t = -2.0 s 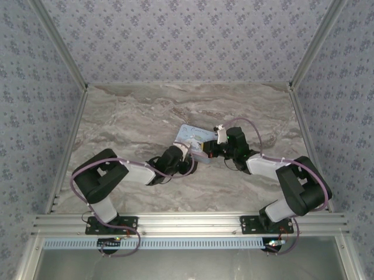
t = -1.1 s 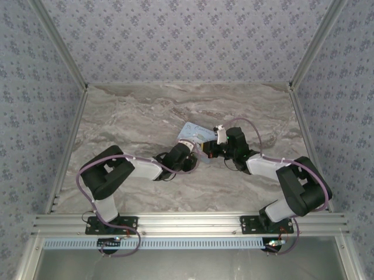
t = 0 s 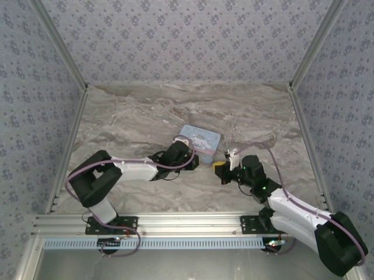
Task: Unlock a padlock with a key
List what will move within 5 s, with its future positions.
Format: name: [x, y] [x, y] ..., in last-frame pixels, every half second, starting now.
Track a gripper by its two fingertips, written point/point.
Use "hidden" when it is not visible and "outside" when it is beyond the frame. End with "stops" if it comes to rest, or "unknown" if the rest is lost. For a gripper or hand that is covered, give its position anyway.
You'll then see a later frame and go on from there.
robot's left gripper: [194, 157]/[198, 157] [201, 156]/[204, 154] [203, 153]/[205, 152] [203, 153]/[206, 152] [203, 153]/[206, 151] [203, 152]/[206, 151] [204, 151]/[206, 149] [203, 150]/[205, 148] [203, 149]/[205, 147] [202, 148]/[204, 146] [204, 151]/[207, 149]
robot's right gripper: [213, 165]/[213, 165] [212, 169]/[213, 169] [212, 164]/[213, 164] [211, 160]/[211, 160] [211, 158]/[211, 158] [211, 157]/[211, 157] [211, 155]/[211, 155] [210, 154]/[210, 154] [207, 151]/[207, 151] [207, 150]/[207, 150] [209, 154]/[209, 154]

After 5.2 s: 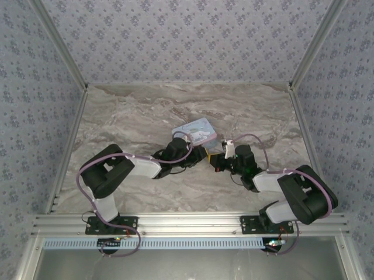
small blue padlock: [207, 155] [206, 156] [203, 156] [202, 156] stops
small silver key: hidden [210, 160] [207, 162] [205, 162] stops
robot's left gripper: [204, 153]/[208, 150] [200, 153]/[207, 147] [187, 133]/[195, 130] [163, 147]/[172, 144] [173, 158]/[179, 154] [190, 159]/[193, 155] [196, 157]/[198, 153] [197, 159]/[199, 154] [198, 159]/[199, 154] [199, 156]/[199, 153] [199, 155]/[199, 154]
robot's right gripper: [209, 155]/[209, 155] [211, 159]/[211, 159] [208, 161]/[208, 161] [206, 161]/[206, 161] [204, 161]/[204, 161] stops

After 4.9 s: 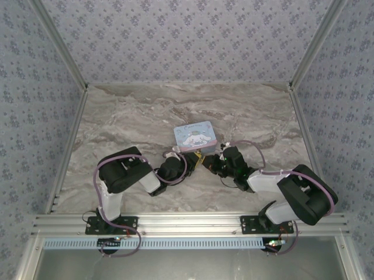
robot's left gripper: [199, 155]/[199, 154] [197, 155]/[197, 154] [195, 155]/[196, 153] [195, 155]/[196, 153] [195, 155]/[196, 153] [195, 154]/[196, 153] [195, 154]/[195, 153] [195, 153]/[195, 152] [194, 153]/[195, 151] [194, 153]/[195, 151] [192, 153]/[194, 146]
robot's right gripper: [202, 160]/[203, 161] [207, 155]/[215, 156] [198, 164]/[214, 148] [200, 177]/[205, 158] [202, 169]/[205, 158] [199, 166]/[201, 159] [198, 162]/[199, 159] [198, 158]/[198, 158] [198, 157]/[198, 157] [197, 158]/[197, 157] [199, 155]/[199, 155]

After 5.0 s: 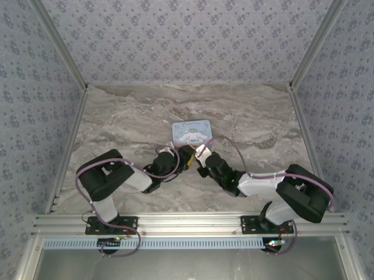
small blue padlock: [196, 152] [198, 150] [199, 150] [199, 152] [199, 153] [198, 155] [196, 157] [194, 159] stops
small silver key: hidden [203, 152] [204, 153] [203, 155] [202, 158] [199, 161] [195, 163] [192, 164] stops
robot's left gripper: [192, 153]/[194, 146] [185, 143]/[186, 134] [161, 121]/[171, 115] [154, 138]/[168, 133] [161, 145]/[174, 141] stops
robot's right gripper: [199, 155]/[199, 155] [200, 155]/[201, 155] [201, 153]/[201, 153] [202, 155]/[202, 155] [202, 156]/[202, 156] [200, 163]/[201, 163] [198, 163]/[203, 166] [197, 156]/[207, 159] [193, 155]/[202, 157] [191, 153]/[198, 154] [190, 151]/[195, 152]

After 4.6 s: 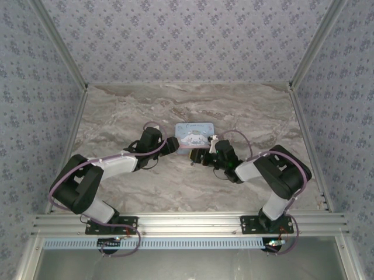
small blue padlock: [193, 159] [192, 159] [193, 158] [195, 156] [198, 154] [203, 154] [210, 158] [210, 171] [209, 187] [208, 184] [207, 183]
small silver key: [192, 164] [190, 163] [190, 162] [193, 159] [196, 157] [201, 157] [208, 162] [210, 176] [210, 191] stops
robot's left gripper: [164, 145]/[176, 140] [164, 145]/[176, 140] [164, 145]/[176, 140] [164, 145]/[176, 140] [164, 145]/[176, 140] [164, 145]/[176, 140] [156, 138]/[169, 133] [132, 134]/[147, 128] [132, 137]/[149, 132] stops
robot's right gripper: [190, 152]/[198, 153] [190, 151]/[195, 152] [193, 153]/[195, 153] [196, 154]/[196, 154] [201, 151]/[201, 151] [207, 150]/[208, 150] [214, 154]/[214, 154] [213, 167]/[213, 167] [209, 181]/[210, 181] [208, 178]/[209, 178] [206, 177]/[209, 176]

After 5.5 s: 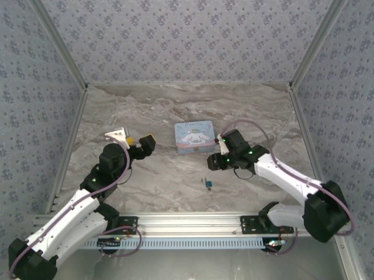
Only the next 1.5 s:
robot's left gripper: [130, 137]/[148, 133] [101, 138]/[123, 132] [102, 139]/[123, 135] [108, 136]/[128, 135]
robot's right gripper: [210, 162]/[220, 160] [237, 140]/[258, 140] [253, 136]/[274, 140] [253, 133]/[274, 135]

